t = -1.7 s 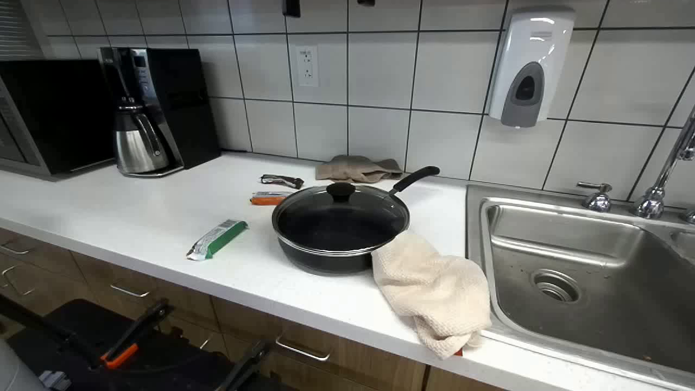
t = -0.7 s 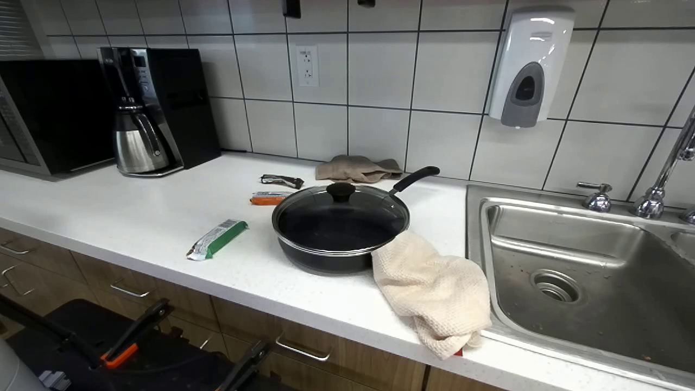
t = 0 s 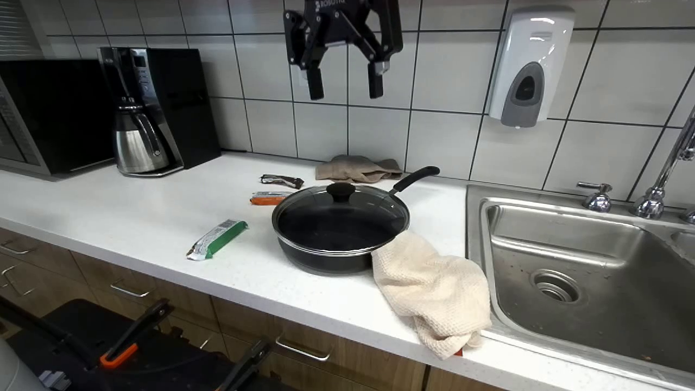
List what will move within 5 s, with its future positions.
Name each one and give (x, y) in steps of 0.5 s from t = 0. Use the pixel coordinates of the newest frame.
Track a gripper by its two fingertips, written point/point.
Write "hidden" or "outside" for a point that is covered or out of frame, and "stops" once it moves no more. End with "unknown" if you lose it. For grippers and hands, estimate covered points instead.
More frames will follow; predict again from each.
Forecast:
gripper: (378, 97)/(321, 100) (374, 139)/(323, 139) (369, 166)/(323, 165) (367, 169)/(323, 169) (367, 170)/(323, 169) (365, 172)/(323, 170) (361, 187)/(320, 182) (361, 195)/(321, 190) (355, 197)/(328, 193) (355, 196)/(328, 193) (349, 189)/(322, 187)

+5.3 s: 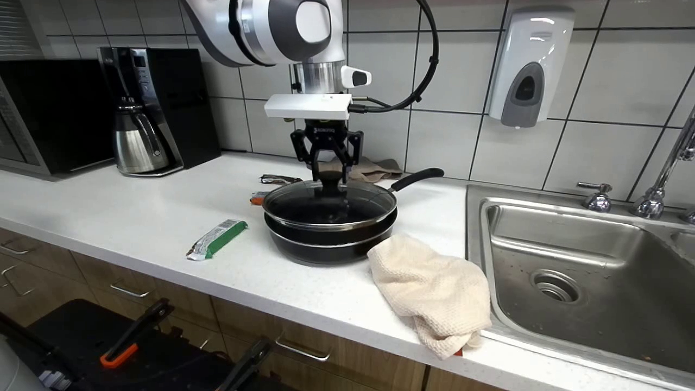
glass lid with black knob: (329, 203) (324, 196) (319, 189) (295, 182) (270, 175) (248, 174) (227, 178) (207, 182) (196, 185) (190, 188) (189, 190)
gripper: (345, 182)/(318, 181) (340, 172)/(313, 172) (334, 167)/(307, 167) (312, 160)/(286, 162) (285, 153)/(260, 156) (259, 150)/(236, 154) (236, 150)/(213, 153) (214, 160)/(192, 164) (209, 169)/(187, 174) (202, 170)/(180, 175) (201, 171)/(179, 175)

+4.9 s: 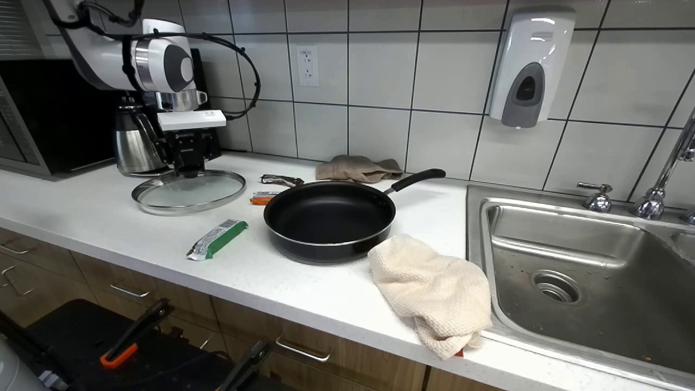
gripper: (202, 171)/(179, 175) (201, 172)/(179, 177) (204, 167)/(172, 175) (222, 153)/(192, 162) (234, 149)/(205, 158) (234, 149)/(205, 158) (234, 149)/(205, 158) (252, 157)/(224, 166) (271, 161)/(248, 172) (278, 160)/(257, 172) (278, 161)/(257, 172)

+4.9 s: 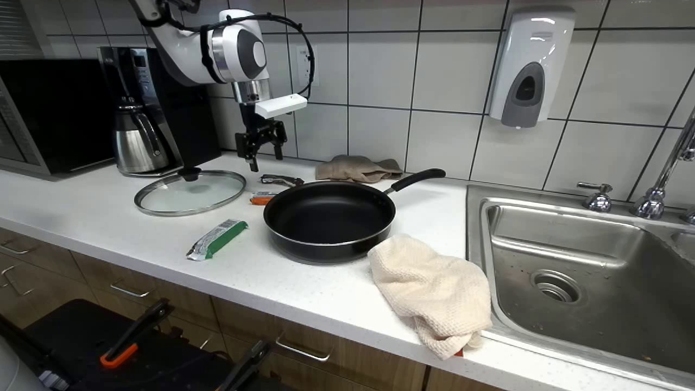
dark brown snack bar: (281, 181) (281, 181) (281, 181) (281, 181) (282, 178) (283, 175) (293, 164) (304, 155) (314, 164) (325, 173) (343, 190)
gripper: (278, 160)/(257, 171) (279, 163)/(259, 174) (282, 173)/(265, 185) (282, 173)/(267, 184) (279, 180)/(273, 184) (280, 179)/(278, 180) (293, 160)/(291, 162) (300, 155)/(298, 156) (297, 159)/(294, 161) (315, 171)/(312, 172) (343, 190)/(339, 192)

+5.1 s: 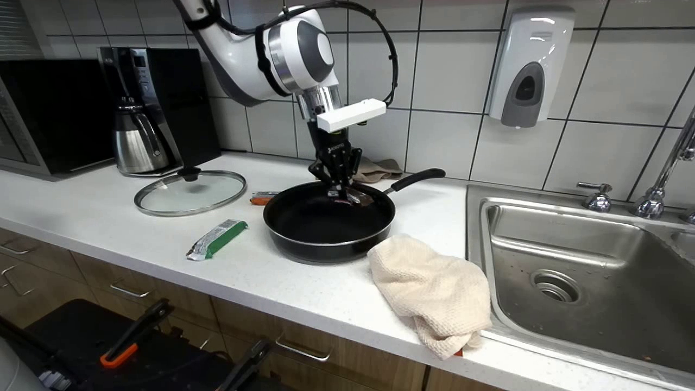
dark brown snack bar: (350, 195) (359, 217) stops
gripper: (348, 197)/(345, 199) (359, 204)/(352, 207) (356, 188)/(336, 201) (326, 161)/(307, 178) (298, 151)/(285, 168) (278, 154)/(267, 171) (276, 168)/(264, 181) (276, 174)/(265, 187) (272, 184)/(261, 197) (271, 191)/(260, 204) (270, 197)/(264, 203)

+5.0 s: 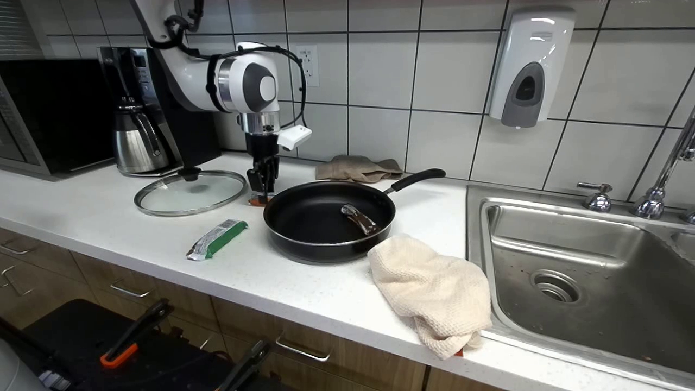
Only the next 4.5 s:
orange and white snack bar: (270, 199) (274, 191) (283, 173) (287, 161) (295, 164) (308, 177) (321, 191) (329, 201) (328, 218) (328, 218)
gripper: (270, 197)/(264, 203) (273, 189)/(269, 195) (280, 171)/(277, 177) (285, 156)/(279, 163) (294, 158)/(285, 164) (309, 173)/(297, 179) (324, 186)/(309, 191) (332, 196)/(317, 200) (338, 191)/(307, 200) (326, 175)/(293, 186)

